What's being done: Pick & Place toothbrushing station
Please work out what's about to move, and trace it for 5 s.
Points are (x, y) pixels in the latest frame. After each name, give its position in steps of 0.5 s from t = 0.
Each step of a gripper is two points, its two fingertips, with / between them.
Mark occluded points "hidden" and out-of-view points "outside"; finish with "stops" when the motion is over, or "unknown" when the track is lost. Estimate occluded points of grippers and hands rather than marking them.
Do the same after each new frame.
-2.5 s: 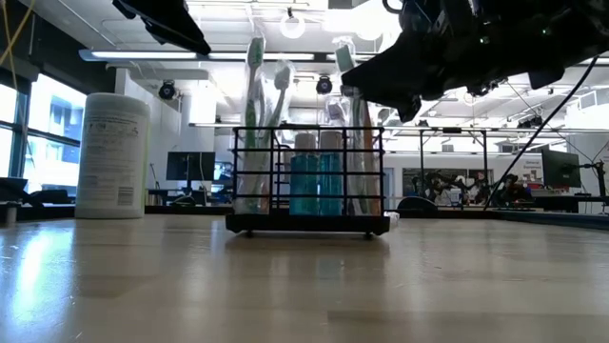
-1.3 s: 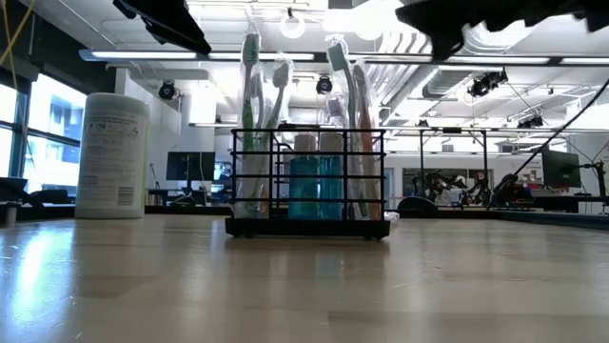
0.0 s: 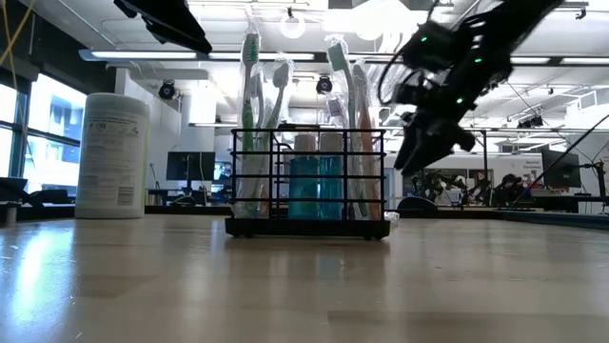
dark wrapped toothbrush: (388, 220) (388, 220) (388, 220) (421, 219) (438, 196) (445, 135) (449, 46) (431, 6) (378, 10) (365, 12) (362, 13)
robot's left gripper: (211, 50)/(204, 38) (209, 52)/(203, 40) (211, 51)/(204, 39) (211, 50)/(204, 40) (206, 70)/(198, 61) (221, 61)/(216, 48) outside outside outside outside outside
robot's right gripper: (403, 172)/(397, 166) (402, 208)/(392, 200) (396, 223)/(386, 215) (395, 234)/(390, 230) (392, 225)/(392, 225) (404, 140)/(404, 140) (429, 10)/(429, 10) outside outside outside outside

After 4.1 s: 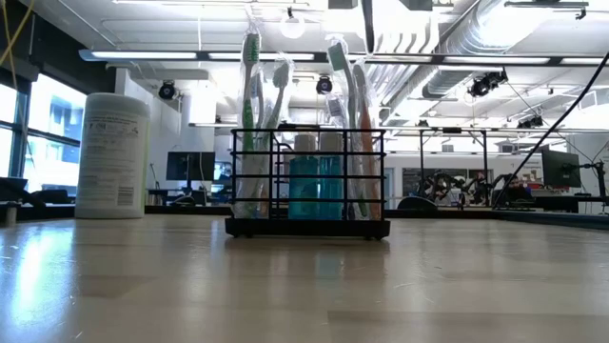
dark wrapped toothbrush: (367, 11) (364, 12) (362, 13) (359, 13) (355, 14) (352, 14) (355, 11) hidden (250, 21) (253, 40) (250, 78)
robot's left gripper: outside outside outside outside outside outside outside outside outside outside (273, 15)/(273, 13)

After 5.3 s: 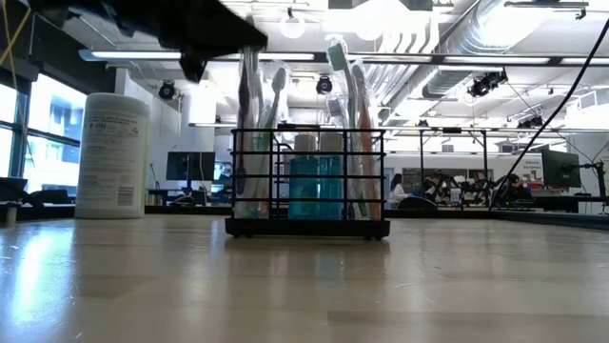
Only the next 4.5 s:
dark wrapped toothbrush: (245, 103) (244, 124) (245, 128) (248, 127) stops
robot's left gripper: (267, 40)/(268, 38) (266, 70)/(266, 68) (265, 80)/(266, 73) (267, 75)/(269, 56) (263, 22)/outside (232, 10)/outside (172, 25)/(172, 25) (139, 49)/(139, 49) (124, 92)/(124, 92) (122, 96)/(122, 96)
robot's right gripper: outside outside outside outside outside outside outside (484, 54)/(484, 54) (468, 83)/(467, 83) (461, 106)/(461, 107)

